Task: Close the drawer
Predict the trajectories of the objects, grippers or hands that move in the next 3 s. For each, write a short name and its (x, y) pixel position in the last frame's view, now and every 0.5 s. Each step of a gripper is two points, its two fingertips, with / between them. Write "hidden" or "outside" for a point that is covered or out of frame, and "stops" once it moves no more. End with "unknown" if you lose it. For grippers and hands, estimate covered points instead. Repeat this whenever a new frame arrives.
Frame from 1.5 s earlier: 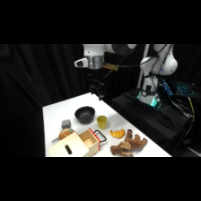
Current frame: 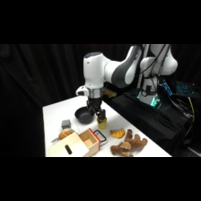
wooden drawer with red front and black handle: (89, 142) (89, 142) (89, 142) (88, 143) (84, 144) (78, 148) (76, 148)
black robot gripper: (92, 116)/(100, 123) (93, 123)/(100, 131) (92, 128)/(98, 136) (90, 133)/(95, 138) (85, 134)/(89, 139) (79, 137)/(83, 142) (76, 135)/(80, 140)

